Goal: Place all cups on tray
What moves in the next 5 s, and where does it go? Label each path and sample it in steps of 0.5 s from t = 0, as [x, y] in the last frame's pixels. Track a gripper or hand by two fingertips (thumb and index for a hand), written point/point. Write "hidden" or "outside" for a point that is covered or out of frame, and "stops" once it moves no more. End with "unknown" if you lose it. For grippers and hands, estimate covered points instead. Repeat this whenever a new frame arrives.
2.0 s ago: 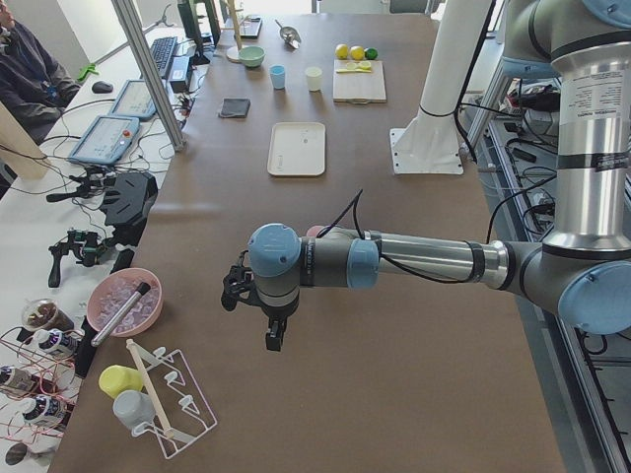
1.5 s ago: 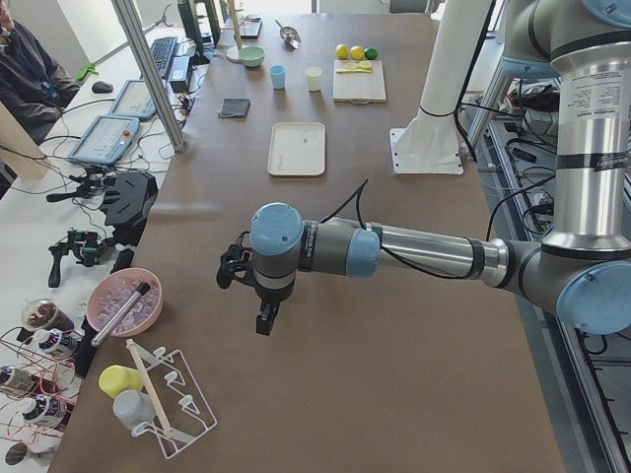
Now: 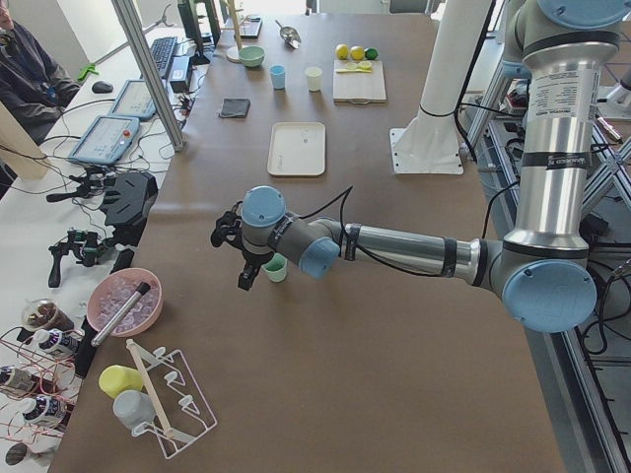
green cup: [275, 267] [275, 267] [275, 267] [275, 267] hidden hidden hidden [300, 144] [312, 144] [311, 148] [310, 151]
robot's left gripper: [248, 284]/[263, 256] [247, 280]/[261, 256] [250, 278]/[261, 258] [262, 286]/[271, 269] [271, 260]/[272, 259] [259, 210]/[259, 209] [277, 163]/[277, 163] [301, 150]/[301, 149] [312, 150]/[312, 150] [309, 154]/[309, 154] [308, 156]/[309, 154]
robot's right gripper: [307, 16]/[309, 9] [311, 24]/[314, 18] [314, 27]/[316, 20] [314, 27]/[316, 20] [314, 27]/[316, 20] [314, 30]/[317, 22] [314, 42]/[318, 34] [310, 48]/[314, 40] [310, 54]/[313, 46] [308, 56]/[312, 47] [310, 60]/[314, 51]

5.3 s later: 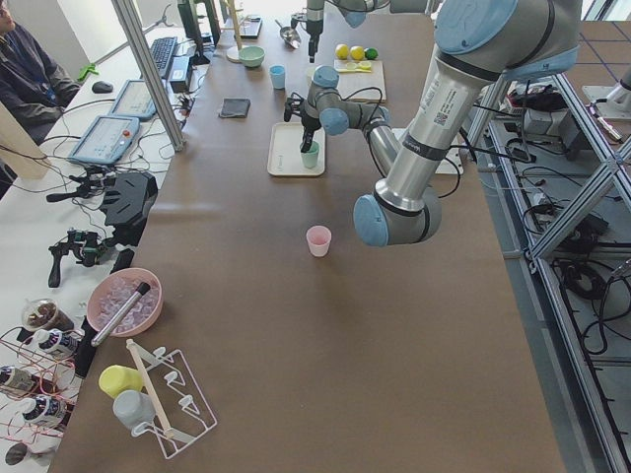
pale yellow cup: [314, 79] [314, 79] [314, 79] [314, 79] [310, 83] [306, 88] [303, 93] [304, 107] [306, 122] stops
robot's left gripper: [303, 153]/[305, 143] [277, 144]/[282, 123] [267, 146]/[274, 126] [267, 148]/[274, 127] [263, 151]/[270, 130] [267, 191]/[278, 172] [282, 241]/[294, 220] [296, 261]/[305, 237] [303, 265]/[311, 240] [311, 259]/[317, 234] [315, 262]/[318, 242]
robot's right gripper: [311, 63]/[315, 54] [312, 67]/[315, 57] [311, 70]/[314, 62] [311, 76]/[314, 69] [313, 75]/[313, 74] [304, 76]/[305, 76] [305, 90]/[305, 90] [309, 104]/[309, 103] [311, 115]/[311, 115] [305, 121]/[309, 115] [298, 101]/[306, 92]

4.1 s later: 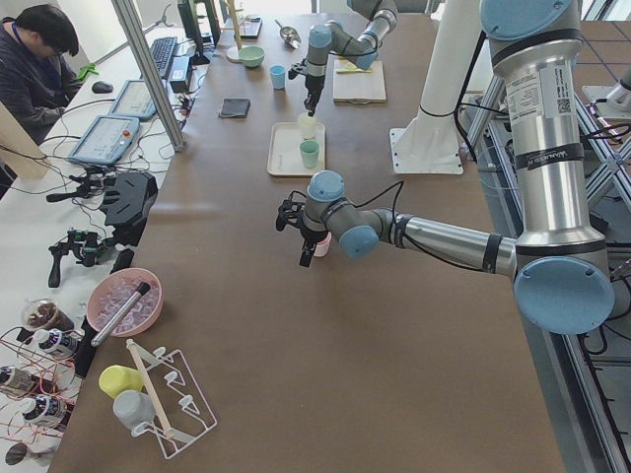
pink cup: [318, 240] [318, 239] [318, 238] [314, 230] [301, 200] [288, 170] [280, 148] [282, 151] stops
hand on the right: outside outside outside [45, 64]/[49, 64] [50, 80]/[54, 81] [55, 97]/[60, 99] [59, 109]/[64, 111] stops
robot's left gripper: [304, 264]/[312, 239] [312, 259]/[317, 234] [316, 261]/[319, 242] [319, 243]/[320, 239] [308, 219]/[308, 218] [283, 171]/[283, 170] [279, 154]/[279, 153] [283, 156]/[283, 155] [285, 158]/[285, 157] [276, 150]/[280, 135] [274, 145]/[279, 126]
robot's right gripper: [310, 117]/[310, 116] [303, 119]/[309, 113] [297, 94]/[305, 86] [293, 72]/[299, 64] [294, 69]/[299, 59] [290, 67]/[294, 56] [284, 66]/[286, 56] [282, 61]/[284, 51] [281, 60]/[283, 51] [280, 62]/[282, 53] [277, 66]/[280, 58]

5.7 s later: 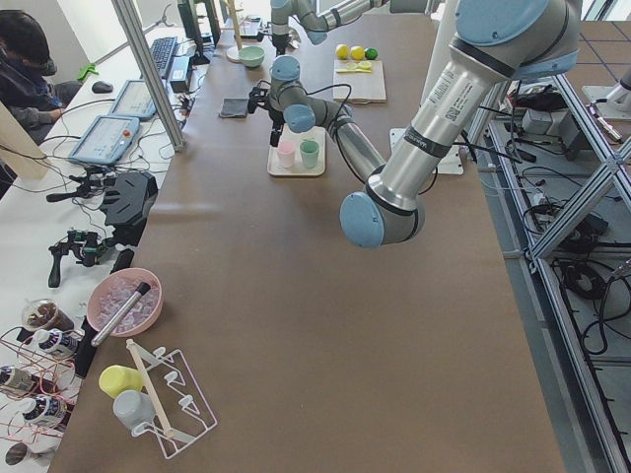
hand on the right: [59, 109]/[64, 111] [59, 109]/[64, 111] [59, 107]/[64, 108] [52, 74]/[57, 72] [42, 40]/[47, 35] [16, 14]/[16, 9] outside outside outside outside outside
robot's left gripper: [275, 147]/[281, 127] [272, 148]/[279, 128] [262, 173]/[272, 153] [252, 203]/[266, 182] [252, 205]/[266, 184] [252, 206]/[266, 186] [250, 236]/[263, 212] [271, 306]/[281, 274] [296, 342]/[297, 304] [311, 353]/[309, 314] [313, 354]/[312, 315]
robot's right gripper: [280, 73]/[281, 71] [275, 71]/[275, 71] [270, 83]/[271, 83] [278, 105]/[278, 105] [289, 120]/[290, 120] [278, 114]/[284, 108] [265, 88]/[272, 80] [267, 51]/[269, 43] [281, 24]/[280, 15] [307, 7]/outside [317, 5]/outside

